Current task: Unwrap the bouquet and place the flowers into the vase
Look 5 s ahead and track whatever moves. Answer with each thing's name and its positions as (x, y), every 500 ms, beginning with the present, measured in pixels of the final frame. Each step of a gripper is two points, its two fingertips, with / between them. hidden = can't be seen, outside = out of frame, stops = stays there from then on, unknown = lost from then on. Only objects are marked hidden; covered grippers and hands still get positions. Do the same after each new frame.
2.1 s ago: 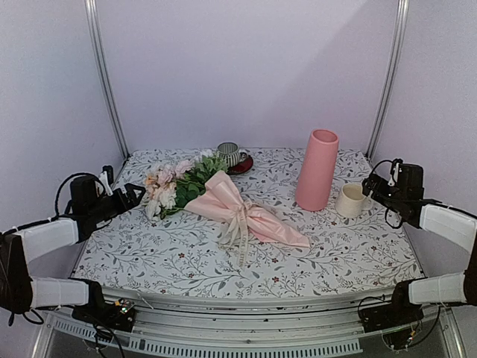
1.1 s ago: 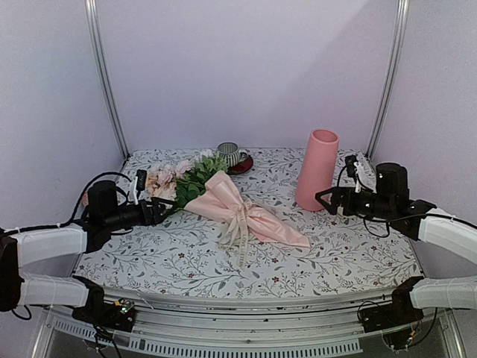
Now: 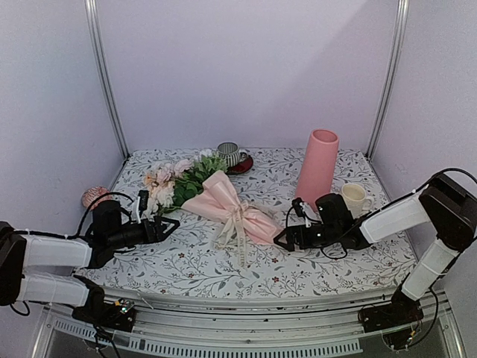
flower bouquet in pink wrapping: (212, 200) (209, 202) (207, 204) (207, 204) (207, 204) (207, 204) (207, 204) (207, 204) (207, 205) (204, 206) (201, 207)
cream printed ribbon: (236, 225) (231, 227) (227, 229) (227, 229) (227, 229) (227, 229) (228, 229) (228, 228) (222, 228) (213, 230) (205, 230)
robot's left gripper: (166, 226)/(179, 223) (164, 225)/(178, 222) (164, 224)/(178, 221) (178, 234)/(191, 236) (200, 254)/(210, 254) (224, 260)/(233, 259) (226, 250)/(233, 248) (228, 238)/(228, 238) (217, 243)/(217, 243) (206, 238)/(206, 238) (189, 232)/(189, 232)
robot's right gripper: (274, 241)/(293, 238) (276, 233)/(298, 229) (259, 256)/(275, 247) (268, 223)/(289, 215) (274, 222)/(295, 218) (277, 224)/(298, 221) (280, 225)/(300, 222) (279, 226)/(299, 222) (275, 236)/(295, 227) (247, 261)/(263, 250) (238, 256)/(253, 241)

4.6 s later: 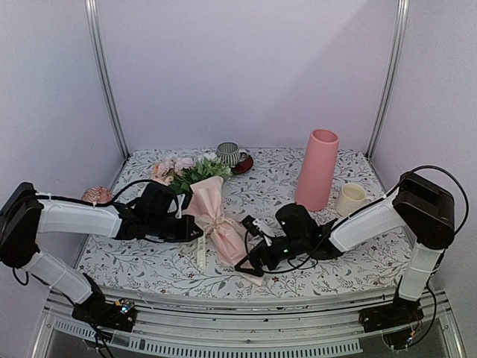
robot's left gripper: (202, 233)/(202, 233) (187, 230)/(187, 230) (186, 233)/(186, 233) (186, 233)/(186, 233) (186, 232)/(186, 232) (187, 232)/(187, 232) (188, 231)/(188, 231) (189, 232)/(189, 232) (189, 232)/(189, 232) (187, 230)/(187, 230) (187, 227)/(187, 227)
robot's right gripper: (236, 268)/(249, 255) (248, 238)/(265, 225) (261, 216)/(283, 204) (264, 229)/(287, 217) (258, 228)/(279, 215) (252, 225)/(268, 211) (246, 224)/(258, 210) (232, 228)/(240, 214) (229, 223)/(229, 223) (239, 202)/(240, 202) (250, 200)/(250, 199)

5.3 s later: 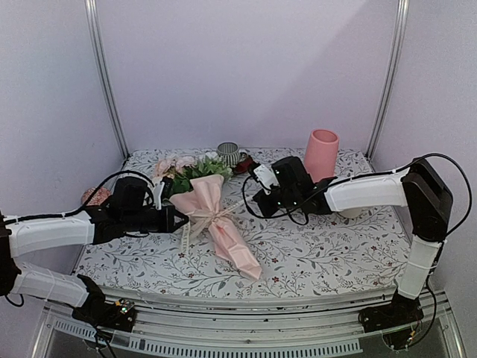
cream printed ribbon: (206, 222) (208, 221) (207, 216) (206, 212) (206, 210) (206, 212) (209, 219) (209, 214) (212, 213) (213, 211) (214, 209)
robot's left gripper: (187, 219)/(187, 219) (186, 214)/(186, 214) (185, 202)/(185, 202) (188, 190)/(188, 190) (190, 186)/(190, 186) (190, 178)/(190, 178) (189, 185)/(189, 185) (182, 180)/(182, 180) (177, 175)/(177, 175) (170, 161)/(170, 161) (161, 160)/(161, 160)
robot's right gripper: (256, 197)/(256, 197) (263, 188)/(264, 188) (268, 187)/(269, 187) (269, 188)/(269, 188) (270, 191)/(271, 191) (271, 192)/(272, 192) (272, 192)/(272, 192) (277, 176)/(278, 176) (284, 167)/(284, 166) (292, 164)/(292, 164) (304, 153)/(305, 152)

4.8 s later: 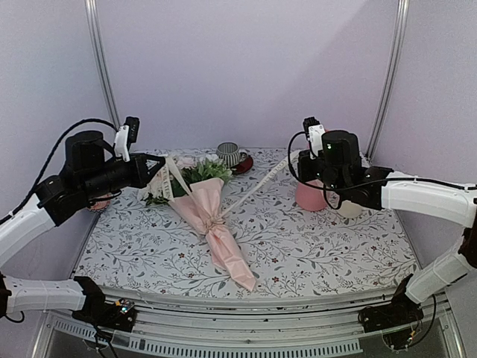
cream printed ribbon: (214, 210) (215, 210) (219, 214) (214, 217) (215, 227) (209, 230) stops
robot's left gripper: (163, 161)/(163, 161) (155, 157)/(155, 157) (135, 156)/(135, 156) (103, 165)/(104, 165) (54, 198)/(68, 174) (68, 177)/(84, 161) (142, 184)/(165, 184) (160, 208)/(181, 206) (167, 219)/(185, 213) (176, 223)/(191, 216) (191, 218)/(201, 219)
robot's right gripper: (302, 153)/(302, 153) (308, 150)/(308, 150) (322, 147)/(323, 147) (336, 150)/(337, 150) (335, 145)/(366, 154) (336, 143)/(366, 152) (281, 167)/(306, 157) (252, 204)/(273, 191) (234, 240)/(252, 232) (230, 247)/(247, 241) (230, 249)/(246, 243)

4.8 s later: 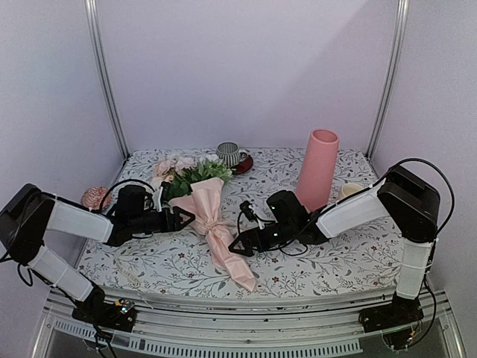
robot's left gripper: (183, 219)/(195, 217) (193, 217)/(199, 218) (142, 217)/(152, 215) (181, 220)/(188, 221) (198, 232)/(203, 234) (202, 232)/(205, 234) (206, 226)/(210, 228) (211, 228)/(211, 228) (204, 225)/(204, 225) (200, 230)/(203, 230) (203, 230)/(206, 231)
robot's right gripper: (230, 249)/(246, 243) (231, 249)/(245, 242) (231, 245)/(246, 239) (233, 238)/(248, 231) (231, 232)/(246, 225) (225, 236)/(238, 231) (221, 241)/(233, 237) (223, 244)/(235, 241) (227, 244)/(240, 242) (230, 244)/(244, 240) (222, 221)/(234, 215)

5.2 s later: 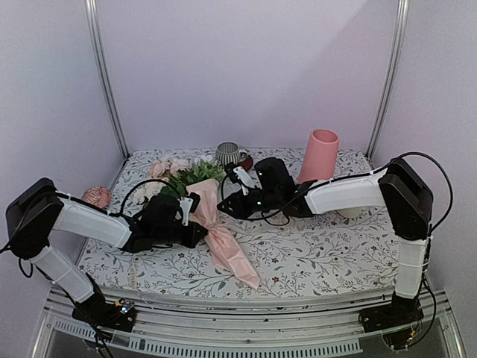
robot's left gripper: (204, 231)/(207, 232) (206, 231)/(206, 231) (206, 236)/(206, 236) (207, 236)/(207, 236) (205, 236)/(205, 236) (200, 233)/(200, 233) (200, 228)/(206, 230) (190, 215)/(201, 220) (199, 229)/(203, 230) (201, 233)/(206, 235) (205, 234)/(205, 234)
robot's right gripper: (219, 208)/(225, 204) (216, 221)/(221, 218) (224, 239)/(229, 236) (214, 223)/(220, 220) (216, 231)/(222, 228) (237, 235)/(244, 232) (238, 211)/(246, 205) (243, 198)/(252, 190) (224, 216)/(228, 212) (217, 224)/(219, 220) (213, 230)/(215, 226)

